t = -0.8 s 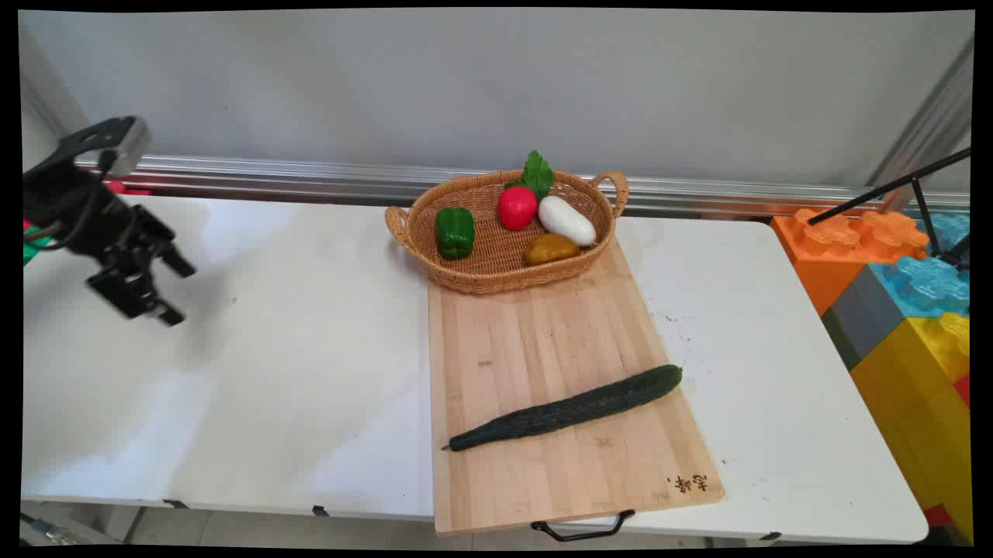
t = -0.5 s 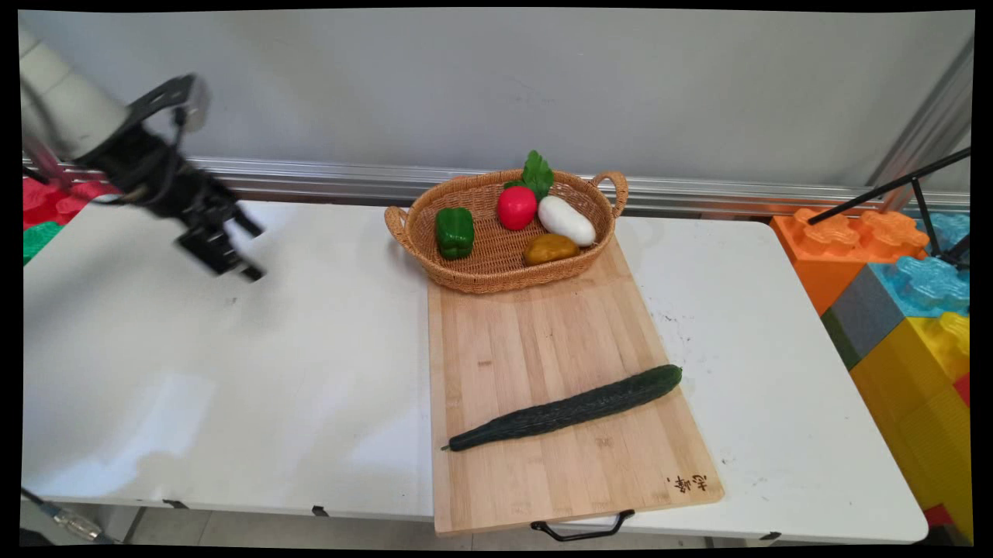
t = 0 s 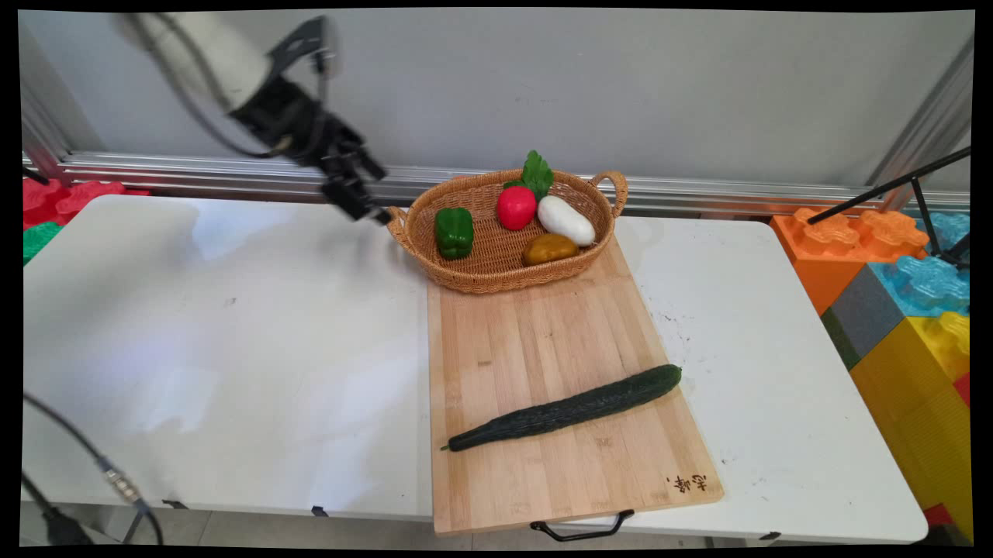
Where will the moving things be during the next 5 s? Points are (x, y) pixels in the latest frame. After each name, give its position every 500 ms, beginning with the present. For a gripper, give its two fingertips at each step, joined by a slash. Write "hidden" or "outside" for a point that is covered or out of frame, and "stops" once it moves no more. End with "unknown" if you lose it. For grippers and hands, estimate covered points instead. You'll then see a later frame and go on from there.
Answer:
brown potato: (551, 250) (551, 250) (551, 250) (551, 250) (551, 250) (551, 247) (555, 230) (565, 205) (571, 214) (571, 268) (570, 310)
robot gripper: (386, 220)/(382, 175) (478, 204)/(470, 162) (508, 222)/(498, 185) (532, 242)/(520, 209) (545, 255)/(534, 223) (549, 259)/(541, 231) (555, 243)/(548, 220) (569, 219)/(559, 194) (579, 228)/(568, 201) (579, 282)/(568, 256) (577, 324)/(566, 297)

